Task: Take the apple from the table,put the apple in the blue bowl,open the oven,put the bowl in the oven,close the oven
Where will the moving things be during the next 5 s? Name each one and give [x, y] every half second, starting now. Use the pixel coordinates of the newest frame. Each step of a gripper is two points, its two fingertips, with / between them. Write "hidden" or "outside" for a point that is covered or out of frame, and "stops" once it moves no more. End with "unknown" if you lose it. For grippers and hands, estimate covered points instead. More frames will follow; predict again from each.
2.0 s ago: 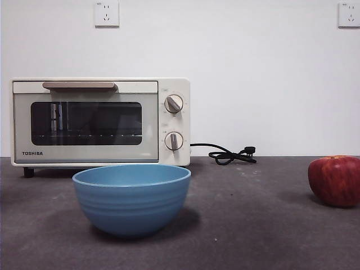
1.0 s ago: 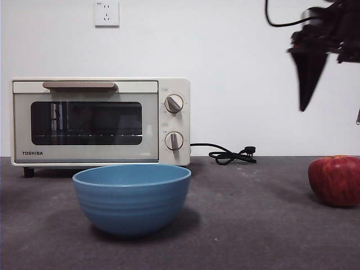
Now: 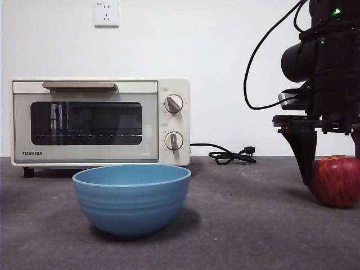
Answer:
red apple: [336, 181] [229, 120] [153, 139] [134, 182] [125, 191] stops
cream oven door with window: [85, 121] [85, 121] [85, 121] [85, 121] [85, 121] [85, 121] [85, 121] [85, 121] [84, 121] [80, 122] [77, 125]
left gripper: outside outside outside outside outside outside [45, 55]/[48, 53] [62, 72]/[65, 70] [68, 82]/[71, 80] [53, 88]/[56, 86] [48, 96]/[52, 95]
right gripper: [307, 184]/[358, 184] [197, 116]/[253, 126] [118, 136]/[180, 148] [96, 181]/[158, 187] [84, 178]/[156, 184] [129, 116]/[174, 124] outside outside outside outside outside

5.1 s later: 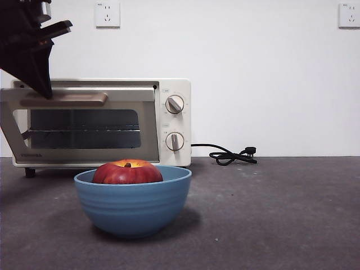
red apple: [126, 191] [126, 191] [126, 191] [126, 191] [126, 191] [126, 191] [127, 191] [120, 154] [100, 76] [104, 99] [112, 115]
blue bowl: [132, 201] [132, 201] [132, 201] [132, 201] [132, 201] [132, 201] [132, 201] [123, 163] [102, 84] [106, 104] [112, 118]
cream oven door with window: [76, 125] [70, 146] [67, 172] stops
left gripper: [48, 99]/[52, 97] [28, 144]/[32, 141] [23, 150]/[28, 148] [0, 82]/[3, 79] outside outside outside outside outside outside outside
right gripper: outside outside outside outside [197, 95]/[219, 105] [171, 143]/[207, 150] [174, 181]/[195, 183] [170, 149]/[175, 150] [143, 78]/[146, 81] [139, 101]/[142, 103] [142, 116]/[144, 118]

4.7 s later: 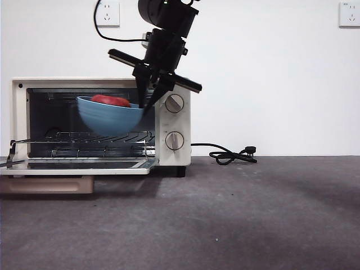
red apple: [109, 113] [114, 116] [115, 119] [111, 119] stops
blue bowl: [110, 116] [113, 119] [113, 122] [110, 125] stops
right gripper: [141, 114]/[143, 116] [142, 117]/[145, 120] [140, 117]/[147, 120] [133, 114]/[148, 118] [133, 104]/[148, 109] [128, 48]/[144, 55] [124, 4]/[142, 12] outside outside outside outside

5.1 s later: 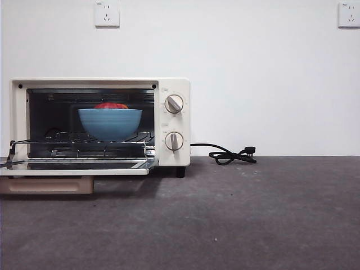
blue bowl: [110, 125] [110, 125] [113, 118] [116, 117] [118, 118] stops
cream oven door with window: [67, 172] [68, 172] [71, 148] [76, 132] [82, 122] [85, 121] stops
left gripper: outside outside [1, 144]/[1, 147] [2, 113]/[3, 115] [14, 79]/[14, 81] [37, 39]/[35, 41] outside outside outside outside outside

